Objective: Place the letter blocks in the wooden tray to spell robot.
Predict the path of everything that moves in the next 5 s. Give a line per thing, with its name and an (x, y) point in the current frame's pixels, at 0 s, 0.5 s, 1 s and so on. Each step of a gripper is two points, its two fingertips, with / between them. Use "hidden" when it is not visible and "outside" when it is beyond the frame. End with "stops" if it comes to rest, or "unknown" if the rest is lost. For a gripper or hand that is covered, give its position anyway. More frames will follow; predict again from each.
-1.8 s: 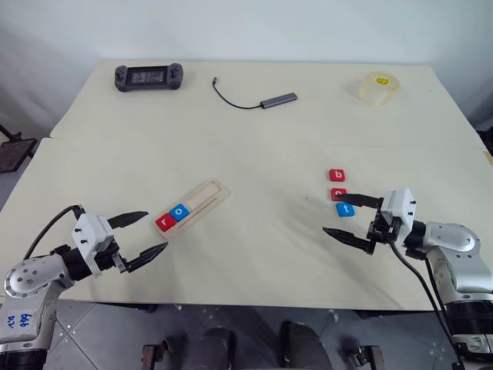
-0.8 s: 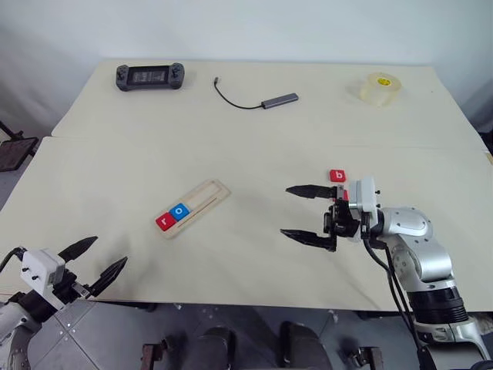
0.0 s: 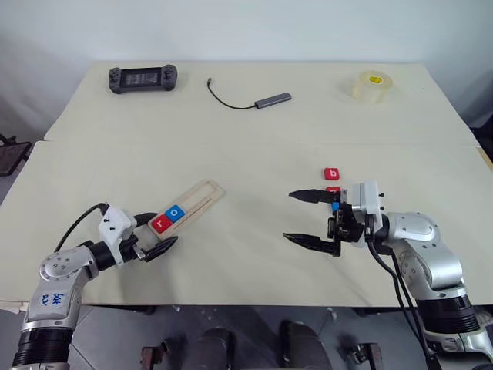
wooden tray: (186, 210) (198, 212) (256, 222) (279, 226) (280, 226) (280, 226) (280, 226) (278, 226) stops
red letter r block: (161, 224) (172, 225) (227, 224) (249, 224) (250, 224) (251, 224) (250, 224) (248, 224) stops
blue letter o block: (175, 214) (186, 216) (242, 221) (265, 224) (266, 224) (267, 224) (266, 224) (264, 224) stops
red letter b block: (331, 173) (334, 174) (337, 175) (337, 175) (337, 175) (338, 175) (337, 175) (335, 173) (340, 177) (350, 186) (359, 205)
left gripper: (159, 214)/(178, 237) (170, 215)/(186, 237) (228, 212)/(234, 240) (247, 211)/(249, 243) (219, 210)/(225, 243) (201, 210)/(212, 243) (201, 208)/(213, 241) (201, 207)/(214, 240) (206, 205)/(218, 239) (213, 203)/(225, 238) (223, 202)/(232, 238)
right gripper: (288, 194)/(283, 234) (295, 193)/(288, 233) (338, 213)/(324, 250) (367, 224)/(347, 257) (400, 230)/(371, 256) (396, 198)/(366, 216) (374, 178)/(346, 189) (358, 174)/(334, 182) (354, 176)/(335, 183) (359, 184)/(343, 190) (363, 203)/(350, 209)

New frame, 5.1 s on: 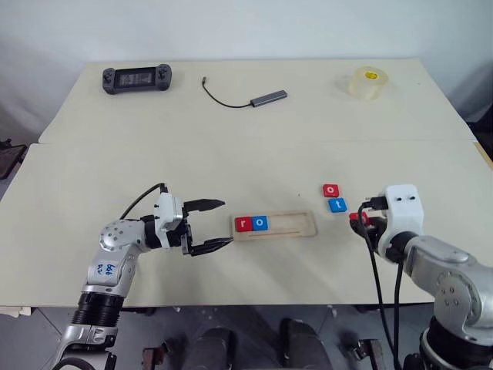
red letter b block: (359, 219) (348, 232) (347, 232) (347, 233) (315, 214) (279, 223) (277, 223) (273, 223) (275, 223) (275, 223) (269, 221)
left gripper: (226, 203)/(233, 239) (225, 203)/(233, 238) (223, 208)/(231, 246) (222, 213)/(231, 251) (217, 209)/(228, 246) (216, 210)/(228, 247) (215, 209)/(228, 246) (215, 209)/(228, 245) (213, 209)/(227, 244) (211, 207)/(225, 240) (210, 203)/(223, 236)
right gripper: (364, 217)/(350, 222) (357, 223)/(330, 231) (347, 221)/(340, 253) (342, 222)/(343, 242) (311, 206)/(311, 223) (275, 211)/(275, 230) (279, 218)/(279, 228) (280, 222)/(280, 225) (311, 215)/(306, 224) (356, 213)/(339, 230) (385, 202)/(356, 220)

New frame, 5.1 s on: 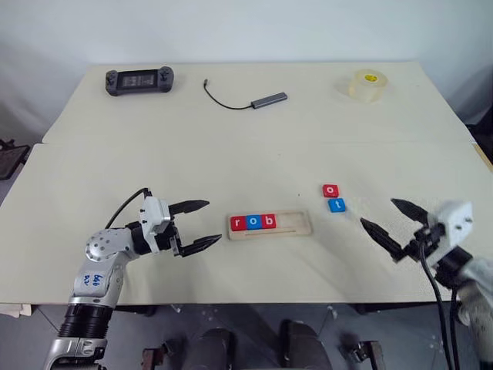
red letter o block: (330, 190) (338, 193) (335, 192) (333, 189) (336, 200) (338, 225) (339, 230) (339, 230) (332, 229) (297, 221) (290, 220)
left gripper: (210, 202)/(223, 235) (209, 206)/(223, 238) (209, 207)/(223, 239) (209, 207)/(223, 239) (216, 206)/(230, 239) (227, 206)/(239, 240) (227, 211)/(238, 247) (224, 214)/(234, 252) (222, 213)/(232, 251) (217, 213)/(230, 249) (214, 213)/(228, 248)
right gripper: (391, 200)/(360, 218) (364, 186)/(336, 199) (351, 186)/(327, 194) (340, 186)/(326, 192) (342, 197)/(326, 203) (346, 220)/(323, 227) (357, 211)/(339, 234) (338, 216)/(335, 244) (328, 220)/(328, 237) (294, 211)/(294, 229) (281, 203)/(283, 230)

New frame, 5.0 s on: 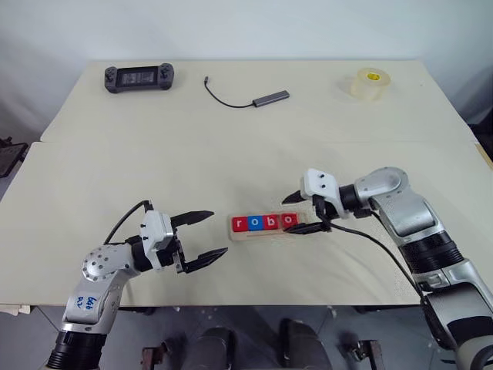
red letter o block: (290, 220) (287, 220) (280, 221) stops
blue letter t block: hidden hidden hidden hidden (334, 204) (337, 204) (340, 211) (347, 233) (347, 233) (347, 233) (326, 222)
left gripper: (214, 213)/(228, 248) (214, 213)/(228, 248) (213, 212)/(228, 247) (214, 210)/(227, 245) (214, 207)/(226, 243) (217, 209)/(229, 244) (221, 209)/(233, 244) (229, 207)/(240, 242) (225, 213)/(235, 250) (223, 217)/(231, 256) (220, 216)/(231, 253)
right gripper: (281, 203)/(283, 230) (301, 214)/(301, 216) (286, 219)/(286, 222) (340, 218)/(325, 227) (394, 219)/(362, 234) (361, 206)/(339, 214) (348, 207)/(330, 212) (357, 228)/(331, 232) (354, 220)/(344, 240) (345, 220)/(348, 242) (326, 213)/(328, 230)

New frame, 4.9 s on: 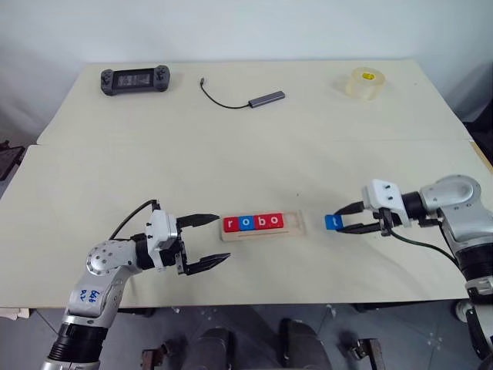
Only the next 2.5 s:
blue letter t block: (334, 222) (293, 220) (293, 220) (293, 220) (295, 220) (297, 220)
left gripper: (220, 217)/(231, 254) (220, 215)/(233, 251) (218, 215)/(232, 251) (218, 213)/(232, 250) (209, 214)/(223, 249) (195, 213)/(210, 247)
right gripper: (334, 214)/(336, 230) (293, 212)/(297, 228) (300, 213)/(303, 229) (296, 217)/(298, 226) (316, 209)/(313, 221) (344, 207)/(337, 233)

